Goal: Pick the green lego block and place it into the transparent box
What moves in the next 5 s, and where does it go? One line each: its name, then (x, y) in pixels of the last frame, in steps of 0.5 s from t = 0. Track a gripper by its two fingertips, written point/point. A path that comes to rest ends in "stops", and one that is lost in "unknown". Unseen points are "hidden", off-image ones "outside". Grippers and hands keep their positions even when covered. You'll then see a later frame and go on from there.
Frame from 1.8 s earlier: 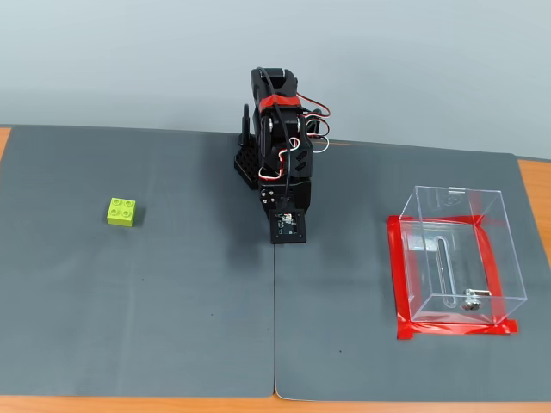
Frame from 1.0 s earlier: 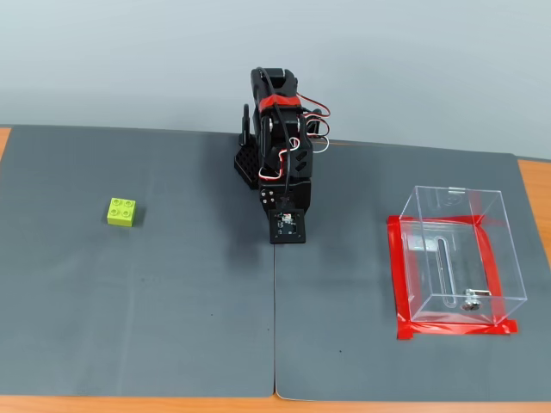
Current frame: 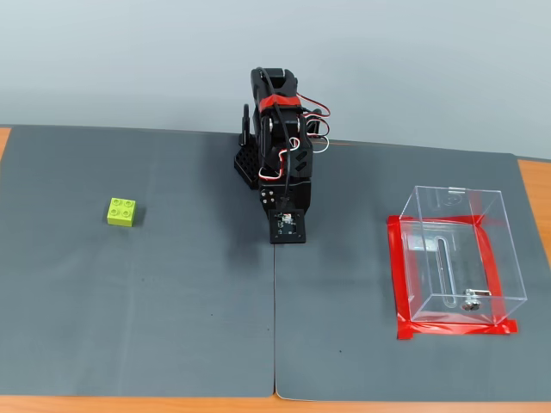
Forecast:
gripper: (284, 242)/(284, 242) (286, 241)/(286, 241) (287, 238)/(287, 238) (193, 225)/(193, 225) (135, 173)/(135, 173) (111, 178)/(111, 178) (105, 200)/(105, 200) (113, 210)/(115, 189) (117, 222)/(118, 194) (126, 227)/(127, 200) (130, 230)/(131, 202)

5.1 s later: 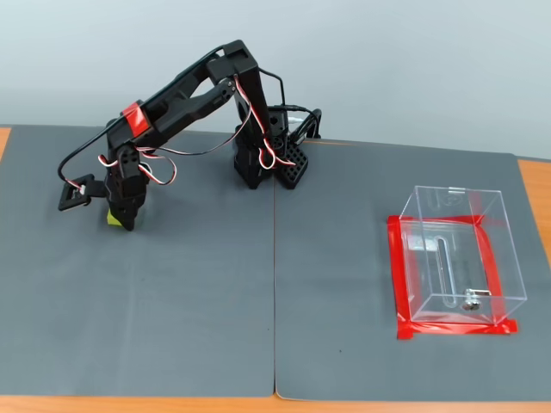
green lego block: (121, 212) (120, 210) (119, 208) (118, 207) (96, 196) (93, 188) (146, 226) (301, 252) (403, 237) (460, 209) (468, 203)
gripper: (130, 230)/(131, 202) (131, 230)/(132, 202) (130, 229)/(131, 216) (130, 229)/(130, 216) (104, 212)/(104, 200) (100, 204)/(96, 192) (158, 249)/(142, 239) (309, 275)/(286, 275) (424, 244)/(406, 252) (465, 214)/(452, 226) (472, 203)/(462, 215)

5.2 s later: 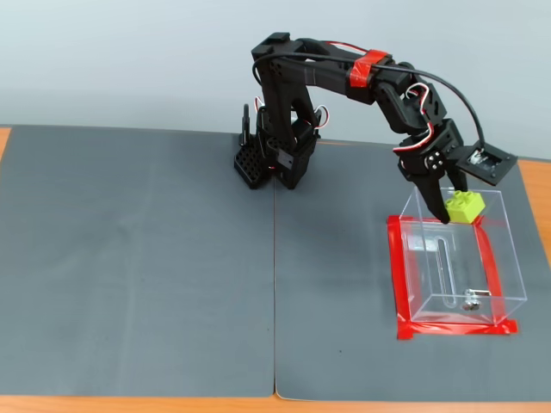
green lego block: (464, 206) (471, 214) (479, 222) (470, 257) (475, 262) stops
gripper: (465, 206)/(456, 218) (460, 224)/(452, 236) (476, 214)/(469, 227) (483, 210)/(469, 238) (495, 191)/(493, 194) (419, 192)/(417, 193) (302, 189)/(299, 189) (288, 203)/(286, 202) (283, 226)/(281, 226) (283, 251)/(281, 251) (277, 243)/(275, 243)

